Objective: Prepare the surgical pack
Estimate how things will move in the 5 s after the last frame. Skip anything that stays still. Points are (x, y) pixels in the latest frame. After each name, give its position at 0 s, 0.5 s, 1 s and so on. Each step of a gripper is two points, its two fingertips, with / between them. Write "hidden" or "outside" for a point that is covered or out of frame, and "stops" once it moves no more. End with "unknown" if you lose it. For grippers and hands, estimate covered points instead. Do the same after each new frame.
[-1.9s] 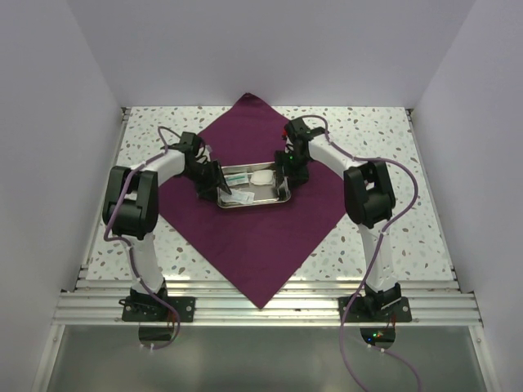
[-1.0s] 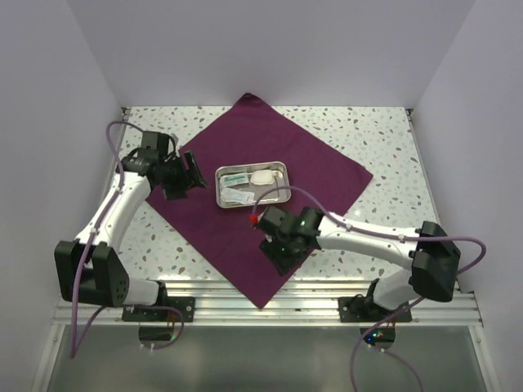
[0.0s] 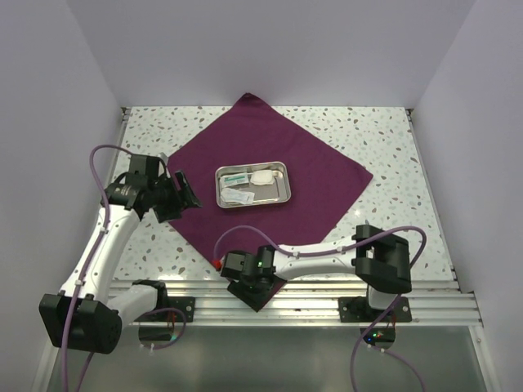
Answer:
purple cloth: (253, 194) (253, 194) (253, 187) (252, 175) (251, 165) stops
robot's left gripper: (182, 215)/(201, 205) (182, 216)/(201, 206) (182, 207)/(201, 197) (183, 197)/(201, 187) (179, 179)/(197, 168) (174, 178)/(191, 166) (174, 179)/(191, 167) (168, 179)/(184, 167) (148, 178)/(164, 164) (141, 179)/(157, 164) (126, 191)/(144, 174)
robot's right gripper: (254, 308)/(262, 296) (261, 301)/(261, 301) (249, 223)/(249, 223) (240, 132)/(240, 132) (256, 121)/(256, 121) (246, 122)/(246, 122) (245, 135)/(245, 135) (249, 152)/(249, 152) (248, 156)/(248, 156) (246, 156)/(250, 155) (241, 157)/(259, 153)

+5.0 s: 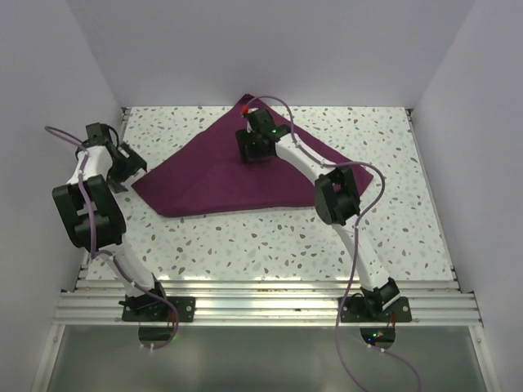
robot's left gripper: (128, 189)/(145, 172) (130, 196)/(147, 179) (132, 195)/(147, 179) (131, 195)/(147, 179) (129, 197)/(145, 182) (136, 192)/(144, 184) (140, 188)/(140, 188) (147, 174)/(147, 174) (159, 160)/(159, 160) (154, 178)/(154, 178) (146, 186)/(146, 186)
robot's right gripper: (242, 159)/(258, 155) (241, 150)/(251, 148) (245, 165)/(250, 164) (240, 153)/(246, 152) (245, 166)/(252, 166) (254, 149)/(262, 149) (294, 174)/(301, 174) (312, 191)/(318, 192) (314, 196)/(320, 197) (314, 194)/(319, 194) (234, 168)/(236, 168)

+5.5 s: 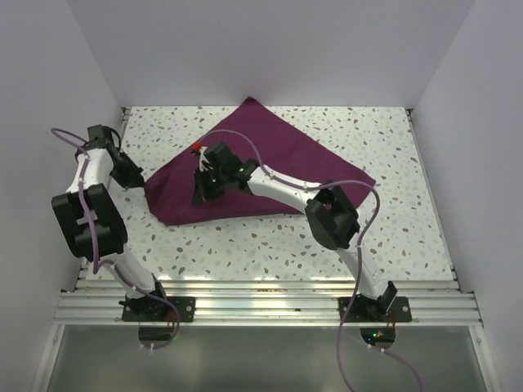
purple cloth: (253, 171) (253, 171) (253, 171) (253, 171) (254, 171) (256, 170) (261, 169) (270, 168) (276, 167) stops
robot's left gripper: (144, 184)/(144, 184) (144, 184)/(144, 184) (146, 176)/(146, 176) (148, 176)/(148, 176) (150, 168)/(150, 168) (155, 161)/(155, 161) (170, 155)/(170, 155) (220, 151)/(220, 151) (276, 158)/(276, 158) (280, 166)/(280, 166) (281, 171)/(283, 169)
robot's right gripper: (194, 203)/(194, 203) (188, 214)/(188, 214) (191, 209)/(191, 209) (192, 203)/(192, 203) (199, 216)/(199, 216) (242, 167)/(242, 167) (320, 184)/(320, 184) stops

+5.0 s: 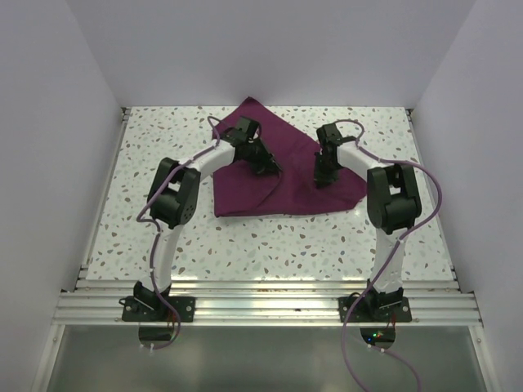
purple cloth: (276, 167) (276, 167) (276, 167) (276, 167) (276, 167) (275, 166) (274, 165) (270, 165) (262, 164) (253, 163) (250, 163)
robot's left gripper: (282, 170)/(282, 170) (274, 160)/(288, 150) (298, 169)/(298, 169) (301, 203)/(301, 203) (299, 208)/(299, 208) (299, 208)/(299, 208) (300, 207)/(300, 207) (299, 208)/(300, 208) (250, 182)/(257, 180) (203, 208)/(211, 204) (205, 206)/(212, 203)
robot's right gripper: (318, 188)/(318, 188) (318, 189)/(318, 189) (343, 177)/(360, 184) (356, 184)/(374, 193) (356, 177)/(376, 189) (360, 178)/(374, 188) (361, 180)/(362, 180) (347, 147)/(347, 147) (295, 124)/(295, 124) (241, 146)/(242, 146) (222, 169)/(223, 169)

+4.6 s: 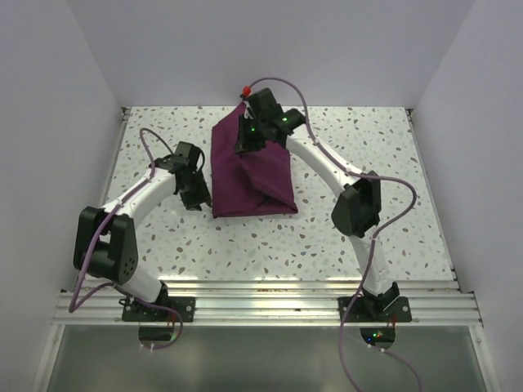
robot's left gripper: (202, 208)/(210, 205) (205, 206)/(213, 203) (193, 201)/(203, 196) (212, 167)/(212, 167) (224, 182)/(224, 182) (219, 187)/(219, 187) (215, 158)/(216, 157) (224, 152)/(224, 151) (222, 150)/(223, 150) (219, 140)/(220, 138) (218, 136)/(220, 132)
robot's right gripper: (236, 151)/(236, 151) (221, 171)/(222, 171) (211, 177)/(218, 176) (241, 152)/(241, 152) (238, 204)/(238, 204) (249, 210)/(249, 210) (272, 153)/(272, 153) (267, 149)/(267, 149) (267, 150)/(267, 150) (265, 134)/(265, 134) (267, 134)/(267, 134)

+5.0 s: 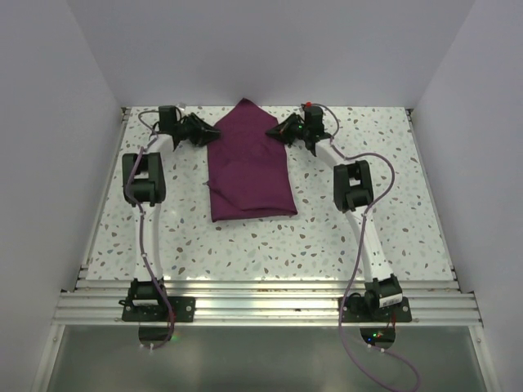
purple cloth: (248, 164) (248, 164) (248, 164) (250, 170) (249, 177) stops
robot's left gripper: (218, 136)/(220, 132) (219, 138)/(221, 135) (226, 159)/(227, 157) (226, 172)/(227, 171) (222, 177)/(224, 175) (223, 165)/(225, 162) (213, 151)/(219, 144) (207, 138)/(215, 131) (212, 139)/(219, 133) (218, 141)/(224, 136) (224, 141)/(224, 141)
robot's right gripper: (267, 134)/(267, 134) (269, 136)/(269, 136) (269, 154)/(269, 154) (269, 173)/(269, 173) (267, 176)/(267, 176) (270, 164)/(270, 164) (273, 137)/(275, 139) (281, 133)/(290, 139) (273, 136)/(279, 140) (273, 136)/(279, 140) (275, 139)/(275, 139)

